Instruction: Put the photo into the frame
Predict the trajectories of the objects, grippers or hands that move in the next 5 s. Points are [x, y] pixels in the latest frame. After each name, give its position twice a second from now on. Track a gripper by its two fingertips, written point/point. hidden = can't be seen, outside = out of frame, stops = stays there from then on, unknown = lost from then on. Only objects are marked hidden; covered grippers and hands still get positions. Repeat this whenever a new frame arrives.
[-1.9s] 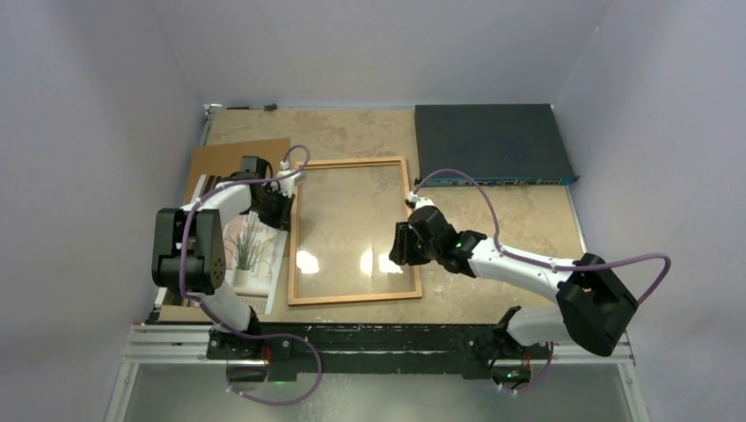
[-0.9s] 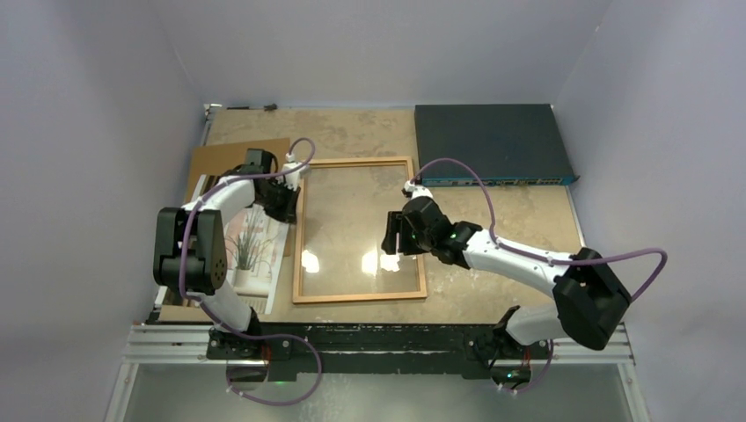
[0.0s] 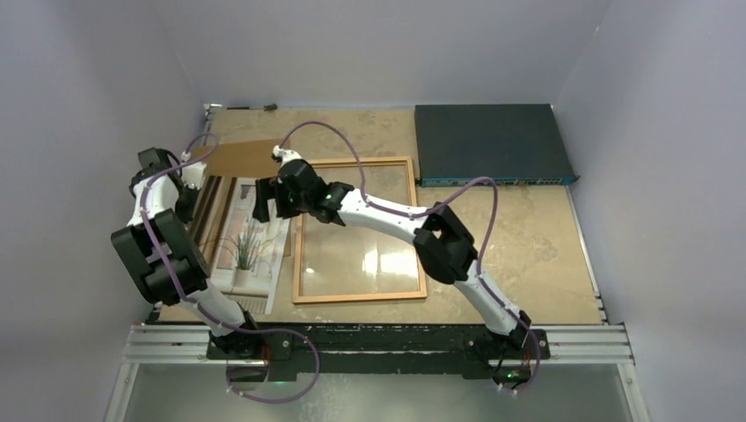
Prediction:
robot's left gripper: [183, 223]/[186, 224] [183, 225]/[185, 225] [189, 228]/[190, 228] [190, 227]/[192, 228] [193, 226]/[194, 226] [198, 225]/[199, 225] [165, 208]/[166, 209] [160, 232]/[161, 233] [171, 237]/[172, 238] stops

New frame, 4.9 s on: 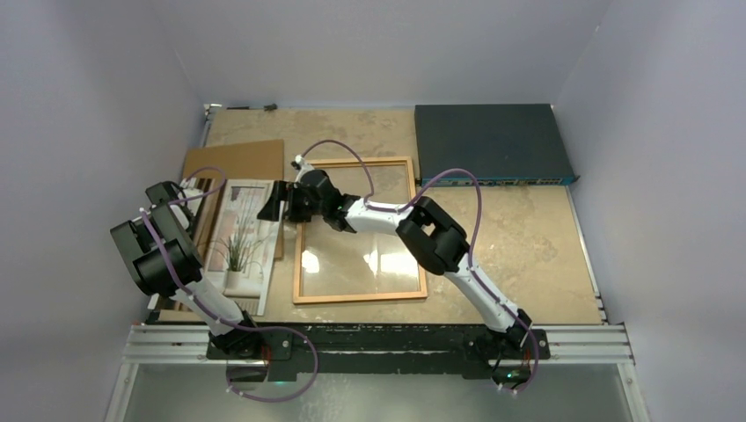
robot's right gripper: [257, 218]/[280, 218] [256, 221]/[276, 222] [257, 222]/[277, 222] [257, 220]/[279, 218] [258, 216]/[281, 214] [258, 203]/[286, 202] [256, 203]/[285, 203] [258, 206]/[287, 206] [251, 201]/[279, 202] [254, 209]/[284, 210] [252, 210]/[280, 211]

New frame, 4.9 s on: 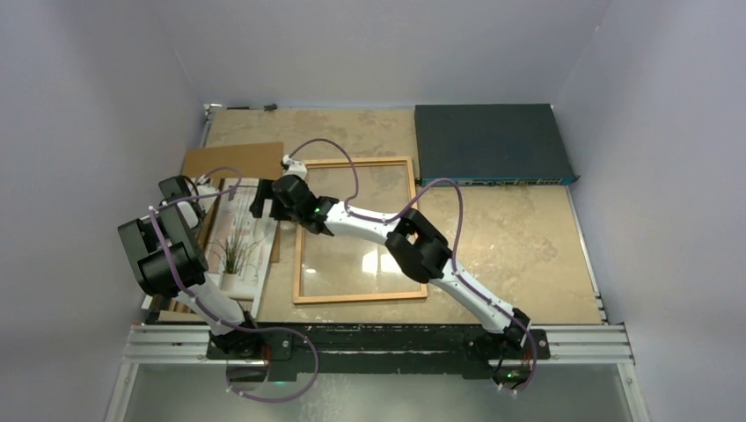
plant photo with white back: [218, 242] [216, 240] [217, 240] [216, 239] [217, 232] [229, 186] [236, 177] hidden hidden hidden hidden
robot's left gripper: [179, 235]/[180, 236] [179, 235]/[181, 236] [179, 235]/[180, 236] [181, 233]/[182, 234] [186, 207]/[198, 211] [225, 197]/[243, 207] [232, 201]/[254, 213] [242, 184]/[256, 192] [242, 185]/[258, 194] [241, 183]/[242, 184] [224, 143]/[226, 144]
robot's right gripper: [252, 210]/[280, 211] [249, 213]/[274, 215] [244, 217]/[262, 222] [255, 223]/[259, 224] [254, 212]/[254, 212] [253, 161]/[253, 161] [253, 150]/[253, 150] [256, 157]/[256, 157] [255, 157]/[256, 157] [248, 160]/[257, 164] [297, 155]/[312, 157]

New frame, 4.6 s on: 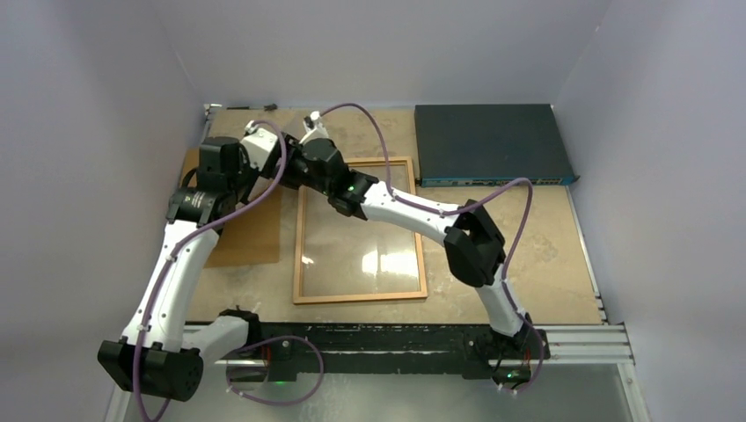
plant photo with white back: hidden hidden hidden [238, 152] [229, 153] [233, 196] [240, 246] stops
robot's left gripper: [238, 180]/[240, 180] [220, 126]/[222, 126] [226, 96]/[228, 97] [230, 98]/[232, 99] [223, 102]/[225, 103] [216, 90]/[218, 91] [221, 144]/[223, 145] [172, 218]/[174, 218] [191, 242]/[193, 242] [161, 223]/[177, 226] [172, 251]/[188, 253]
robot's right gripper: [248, 163]/[267, 171] [307, 161]/[320, 156] [298, 183]/[301, 178] [272, 193]/[272, 194] [283, 185]/[284, 192] [269, 172]/[266, 178] [274, 189]/[278, 193] [230, 211]/[256, 202] [256, 249]/[285, 236] [261, 234]/[289, 224] [249, 252]/[277, 238]

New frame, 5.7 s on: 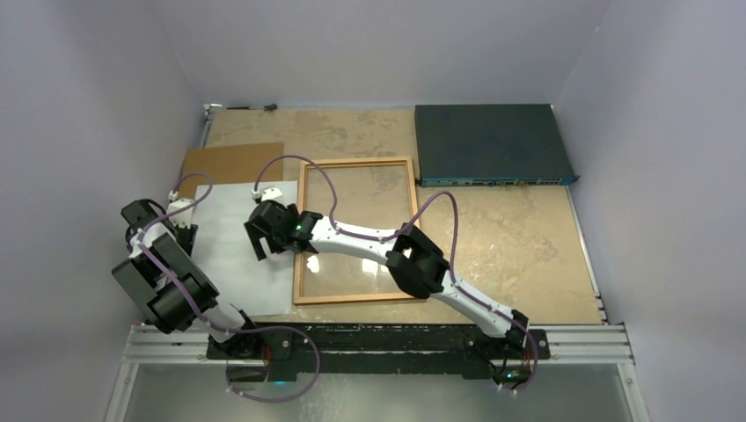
plant photo with white back: [240, 247] [241, 248] [241, 249] [241, 250] [240, 253] [239, 252] [243, 248] [245, 249] [237, 241] [224, 220] [212, 199]
robot's left gripper: [168, 256]/[185, 259] [175, 261]/[196, 264] [170, 291]/[197, 290] [180, 279]/[206, 278] [182, 278]/[207, 279] [195, 273]/[217, 273] [199, 258]/[218, 259] [197, 247]/[215, 249] [203, 245]/[213, 246] [198, 237]/[199, 237] [171, 172]/[173, 173]
robot's right gripper: [262, 249]/[291, 236] [261, 253]/[291, 240] [261, 254]/[290, 242] [261, 255]/[289, 245] [258, 256]/[286, 248] [257, 255]/[284, 249] [259, 253]/[285, 249] [259, 253]/[285, 249] [260, 252]/[285, 248] [261, 253]/[288, 248] [272, 216]/[289, 210]

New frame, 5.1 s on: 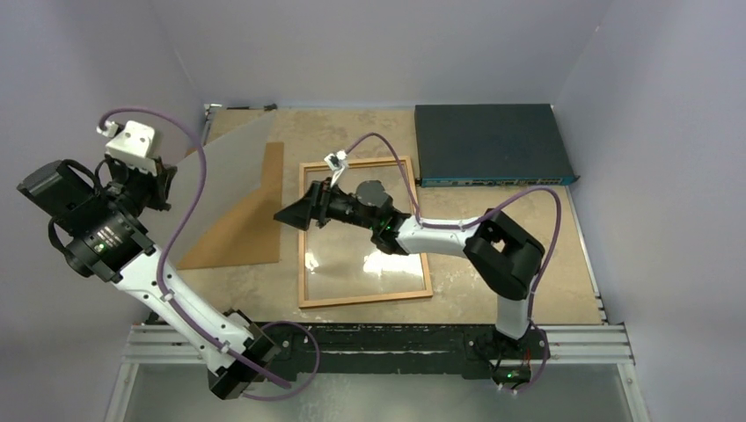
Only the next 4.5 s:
plant photo with white back: [210, 196] [206, 216] [221, 237] [230, 235] stops
robot's left gripper: [172, 164]/[174, 165] [162, 118]/[164, 119] [184, 157]/[185, 157] [190, 217]/[192, 217] [194, 244]/[195, 244] [197, 249]/[198, 249] [197, 247]/[198, 247] [205, 254]/[206, 254] stops
robot's right gripper: [275, 215]/[289, 209] [287, 211]/[288, 206] [257, 225]/[274, 223] [250, 264]/[280, 259] [252, 266]/[283, 262] [251, 263]/[280, 264] [247, 254]/[275, 258] [253, 265]/[283, 269] [254, 265]/[279, 271] [245, 249]/[260, 255]

